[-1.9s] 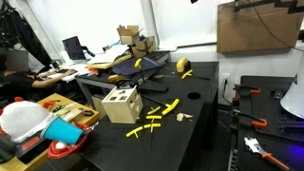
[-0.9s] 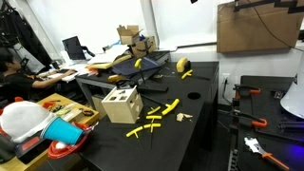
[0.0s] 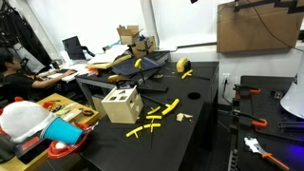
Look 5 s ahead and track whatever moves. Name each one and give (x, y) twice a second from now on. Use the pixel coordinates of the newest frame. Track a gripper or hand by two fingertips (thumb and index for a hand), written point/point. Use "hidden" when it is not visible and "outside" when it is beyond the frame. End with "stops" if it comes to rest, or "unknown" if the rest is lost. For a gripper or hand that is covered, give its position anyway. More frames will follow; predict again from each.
hand on the right: (72, 71)/(76, 71) (61, 68)/(64, 68) (59, 68)/(62, 68) (59, 69)/(61, 68) (59, 69)/(62, 69) (59, 70)/(62, 70) (60, 70)/(64, 69) (59, 70)/(62, 69) (62, 70)/(65, 69) (70, 70)/(74, 70) (71, 71)/(75, 71)
gripper: outside/(194, 2) outside/(194, 2) outside/(194, 2) outside/(194, 2) (193, 2)/(193, 9) (192, 12)/(191, 21) (191, 24)/(190, 34) (195, 36)/(193, 46) (195, 43)/(192, 54) (197, 49)/(192, 58) (198, 53)/(191, 61)

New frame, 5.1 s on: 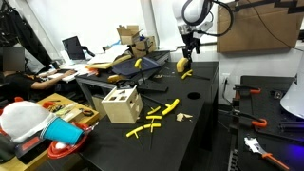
yellow T-handle hex key: (193, 76) (193, 76) (193, 76) (193, 76) (193, 76) (193, 76) (191, 77) (188, 78) (185, 80) (181, 75) (178, 68)
hand on the left: (54, 73)/(57, 71) (54, 73)/(57, 71) (54, 73)/(57, 71) (54, 73)/(57, 71) (54, 73)/(57, 71) (54, 73)/(57, 71) (51, 70)/(54, 68) (46, 66)/(48, 64) (42, 62)/(42, 60) outside outside
gripper: (198, 54)/(191, 62) (197, 53)/(190, 61) (195, 57)/(188, 64) (193, 64)/(187, 69) (193, 70)/(189, 75) (192, 72)/(188, 78) (192, 73)/(189, 76) (189, 75)/(189, 75) (182, 79)/(182, 79) (179, 76)/(179, 77) (179, 66)/(179, 67)

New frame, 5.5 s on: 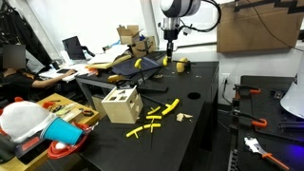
yellow T-handle hex key: (175, 61) (168, 61) (161, 61) (156, 59) (149, 58) (142, 60) (136, 62) (136, 63) (136, 63) (130, 62) (124, 61)
hand on the right: (72, 71)/(76, 70) (72, 71)/(76, 70) (72, 71)/(76, 70) (71, 71)/(76, 70) (60, 70)/(63, 69) (60, 69)/(63, 69) (60, 69)/(64, 68) (69, 70)/(73, 70) (71, 70)/(74, 70) (67, 70)/(70, 69) (62, 69)/(65, 69)
gripper: (170, 61)/(170, 62) (160, 61)/(160, 61) (154, 61)/(154, 61) (150, 57)/(150, 58) (143, 54)/(142, 55) (136, 57)/(136, 57) (132, 59)/(131, 60) (131, 61)/(131, 61) (131, 60)/(131, 61) (132, 64)/(132, 64) (125, 62)/(124, 62)

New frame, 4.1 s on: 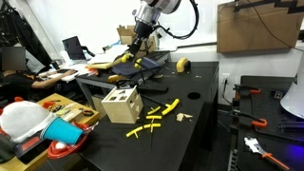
yellow T-handle hex key: (136, 63) (129, 62) (123, 61) (113, 62) (100, 65) (95, 69) (93, 69) (93, 73) (92, 77) (95, 78) (97, 76)
hand on the right: (71, 70)/(75, 70) (66, 70)/(70, 69) (61, 69)/(65, 69) stops
gripper: (131, 60)/(131, 61) (132, 64)/(131, 65) (123, 61)/(123, 61) (106, 55)/(106, 56) (97, 60)/(96, 61) (92, 64)/(92, 65) (90, 65)/(89, 65) (89, 67)/(88, 68) (90, 72)/(89, 73) (94, 77)/(93, 78) (96, 72)/(95, 73)

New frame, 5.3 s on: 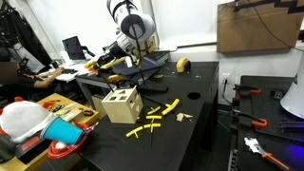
yellow T-handle hex key: (98, 72) (101, 70) (106, 72) (107, 75) (110, 80) (115, 83) (118, 89) stops
gripper: (97, 69)/(96, 69) (103, 66)/(101, 66) (108, 67)/(107, 68) (109, 69)/(107, 70) (111, 74)/(110, 75) (115, 76)/(114, 77) (118, 86)/(117, 87) (118, 87)/(115, 90) (120, 83)/(112, 89) (118, 83)/(111, 90) (116, 87)/(112, 93)

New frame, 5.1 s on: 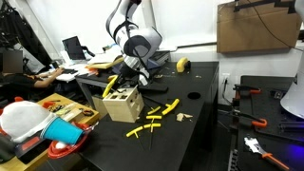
gripper: (115, 87)/(112, 93) (113, 86)/(113, 87) (119, 87)/(119, 88) (123, 86)/(123, 87) (122, 71)/(121, 73) (120, 64)/(119, 66) (117, 57)/(117, 60) (112, 53)/(109, 57) (110, 51)/(103, 56) (109, 48)/(100, 55) (109, 48)/(99, 56)

